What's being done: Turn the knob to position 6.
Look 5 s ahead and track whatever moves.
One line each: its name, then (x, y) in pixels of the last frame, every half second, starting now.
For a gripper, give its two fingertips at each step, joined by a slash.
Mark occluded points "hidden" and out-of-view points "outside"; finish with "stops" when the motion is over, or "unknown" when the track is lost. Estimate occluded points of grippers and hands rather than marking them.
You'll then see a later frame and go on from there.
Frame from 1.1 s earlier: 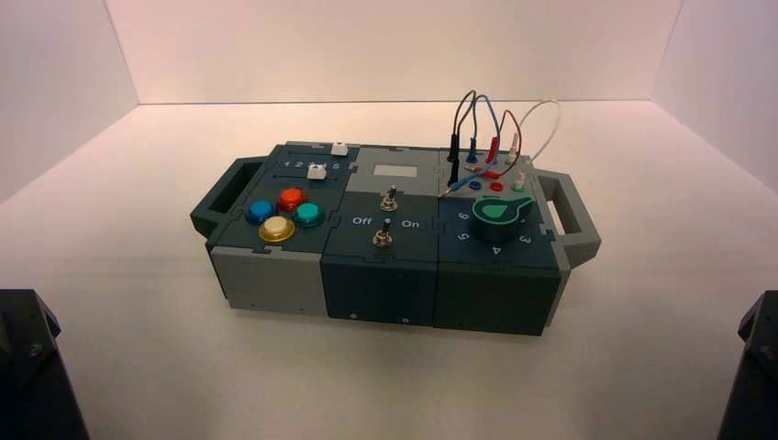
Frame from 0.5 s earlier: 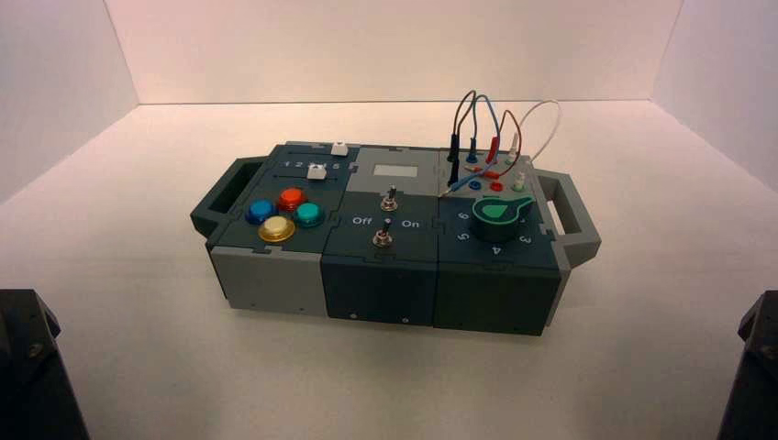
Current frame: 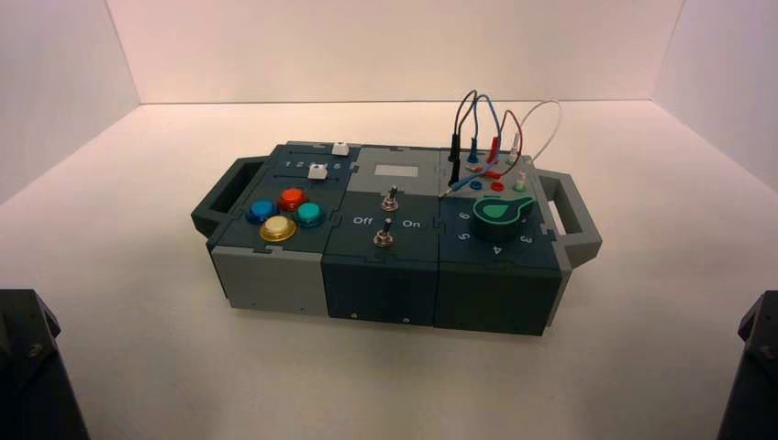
left gripper: outside outside (340, 131)/(346, 125) (351, 147)/(357, 141) (359, 170)/(366, 164) (363, 175)/(371, 169) (370, 170)/(377, 164) stops
right gripper: outside outside (586, 146)/(593, 151) (574, 179)/(582, 184) (562, 210)/(569, 214) (553, 216)/(561, 220) (543, 215)/(551, 219) (530, 214)/(537, 218) (517, 208)/(524, 213) (503, 202)/(511, 207) (490, 197)/(498, 201)

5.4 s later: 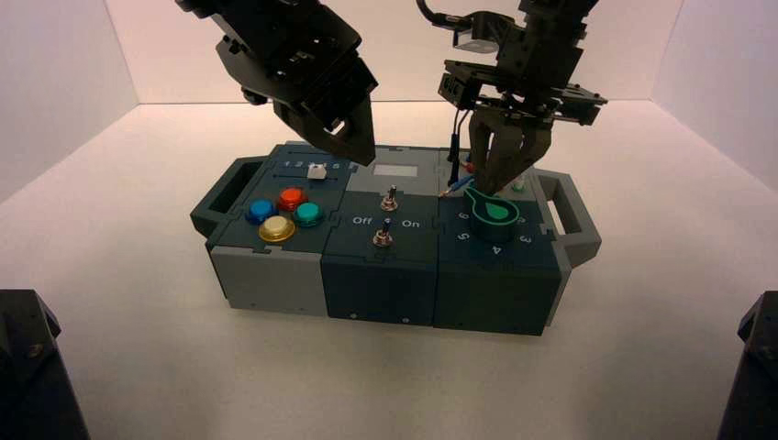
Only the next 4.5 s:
right gripper: (479, 192)/(487, 196) (469, 197)/(477, 201) (465, 190)/(472, 194) (455, 182)/(462, 186) (450, 188)/(457, 192) (450, 205)/(457, 208) (448, 217)/(455, 221) (440, 215)/(447, 219) (446, 212)/(454, 216) (467, 224)/(474, 227)

